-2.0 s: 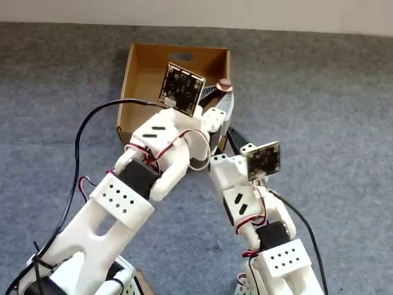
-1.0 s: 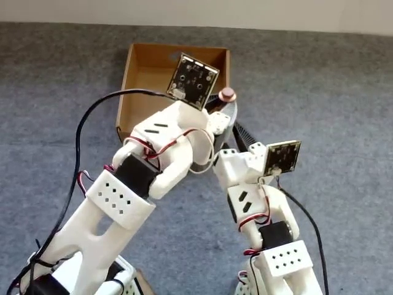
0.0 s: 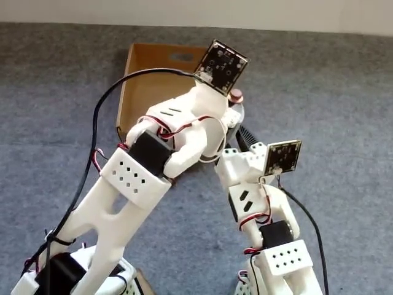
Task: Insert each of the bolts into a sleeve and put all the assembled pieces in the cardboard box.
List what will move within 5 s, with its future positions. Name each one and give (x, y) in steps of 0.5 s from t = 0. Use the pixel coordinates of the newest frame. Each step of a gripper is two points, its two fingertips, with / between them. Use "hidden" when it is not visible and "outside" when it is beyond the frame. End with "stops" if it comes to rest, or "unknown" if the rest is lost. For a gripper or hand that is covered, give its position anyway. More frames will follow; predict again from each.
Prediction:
copper bolt: (233, 112) (235, 113) (235, 117) (233, 121) (234, 125) (237, 125) (239, 119) (241, 112) (221, 92) (191, 103) (188, 114)
black sleeve: hidden hidden hidden hidden hidden (237, 123) (240, 116) (242, 110) (220, 89) (191, 97) hidden
left gripper: (229, 99)/(241, 104) (231, 100)/(243, 107) (230, 104)/(242, 110) (227, 110)/(239, 116) (218, 114)/(233, 123) (192, 128)/(211, 137) (157, 147)/(174, 153) (123, 167)/(138, 169) stops
right gripper: (225, 126)/(239, 125) (228, 125)/(242, 125) (228, 126)/(243, 126) (227, 128)/(241, 128) (227, 127)/(242, 126) (230, 121)/(245, 120) (231, 113)/(248, 113) (233, 106)/(251, 106) (212, 88)/(229, 87) (183, 101)/(198, 99) (182, 114)/(195, 112)

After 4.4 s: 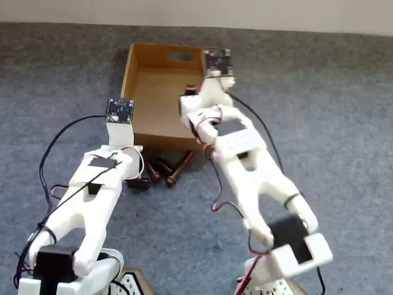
copper bolt: (192, 100) (188, 113) (190, 116) (192, 115) (190, 117) (192, 117) hidden (192, 122) stops
black sleeve: (191, 97) hidden hidden hidden hidden hidden hidden (192, 119) stops
right gripper: (184, 98)/(198, 96) (181, 113)/(195, 111) (183, 116)/(197, 114) (185, 114)/(198, 112) (184, 117)/(197, 115) (186, 117)/(199, 116) (186, 118)/(199, 116) (185, 117)/(201, 115) (186, 115)/(202, 113) (186, 113)/(202, 110) (188, 110)/(205, 107)

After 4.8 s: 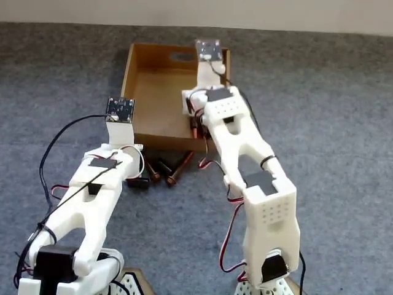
left gripper: (123, 168)/(138, 170) (123, 168)/(138, 170) (123, 168)/(138, 170) (117, 167)/(131, 168) (78, 172)/(91, 167) (37, 181)/(47, 171) (28, 183)/(36, 171) (27, 183)/(34, 170) (33, 180)/(41, 168) (83, 167)/(96, 162) (127, 162)/(145, 165)
right gripper: (186, 111)/(202, 109) (192, 107)/(208, 105) (198, 103)/(215, 101) (195, 115)/(213, 112) (179, 170)/(194, 163) (150, 191)/(164, 179) (138, 191)/(148, 178) (133, 188)/(141, 176) (150, 181)/(159, 172) (207, 178)/(220, 174) (224, 191)/(238, 189)

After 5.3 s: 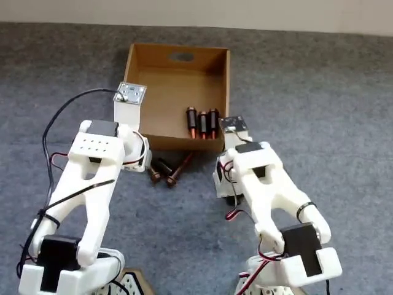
copper bolt: (148, 164) (148, 164) (148, 164) (148, 164) (147, 165) (143, 167) (146, 183) (157, 207) stops
left gripper: (127, 162)/(145, 165) (130, 164)/(148, 165) (134, 165)/(152, 165) (137, 167)/(155, 165) (141, 169)/(156, 168) (139, 170)/(148, 170) (140, 184)/(148, 188) (147, 204)/(153, 216) (143, 203)/(153, 219) (138, 205)/(153, 220) (136, 209)/(152, 222)
right gripper: (226, 197)/(241, 195) (226, 194)/(240, 192) (226, 191)/(239, 188) (225, 189)/(239, 186) (225, 189)/(239, 186) (225, 189)/(239, 186) (225, 189)/(239, 186) (225, 189)/(239, 186) (226, 189)/(239, 186) (234, 185)/(247, 184) (246, 181)/(259, 181)

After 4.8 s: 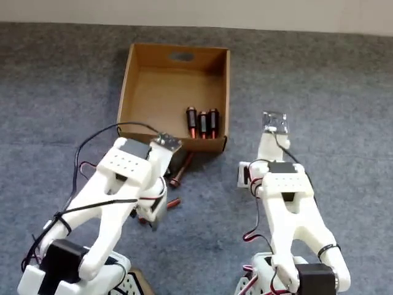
copper bolt: (159, 210) (157, 203) (156, 196) (155, 191) (155, 191) (155, 186) (155, 183) (154, 180) (152, 182) (143, 193) (144, 211)
black sleeve: (164, 167) (164, 167) (164, 167) (164, 167) (164, 167) (161, 165) (160, 163) (161, 157) stops
left gripper: (138, 214)/(154, 230) (133, 200)/(149, 210) (127, 185)/(144, 189) (131, 184)/(149, 184) (145, 192)/(160, 186) (144, 188)/(155, 179) (144, 186)/(154, 176) (141, 182)/(149, 174) (140, 183)/(148, 176) (136, 187)/(145, 184) (139, 197)/(150, 199)

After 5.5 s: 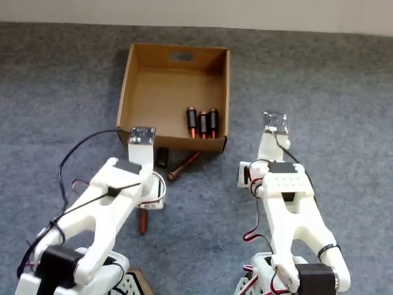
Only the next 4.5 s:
copper bolt: (144, 213) (151, 210) (146, 204) (147, 192) (170, 131) (198, 114) (219, 115) (225, 125) (223, 116) (225, 118)
black sleeve: hidden hidden hidden (241, 177) (225, 166) (224, 151) (224, 142) hidden (224, 142) hidden
left gripper: (139, 200)/(155, 201) (148, 195)/(158, 196) (143, 188)/(153, 189) (142, 175)/(153, 175) (160, 119)/(175, 117) (186, 98)/(202, 97) (210, 97)/(226, 99) (220, 107)/(235, 113) (216, 96)/(232, 102) (220, 99)/(235, 104)
right gripper: (246, 181)/(259, 181) (246, 181)/(259, 181) (246, 181)/(259, 181) (233, 176)/(249, 175) (217, 164)/(233, 162) (216, 151)/(233, 147) (216, 143)/(233, 138) stops

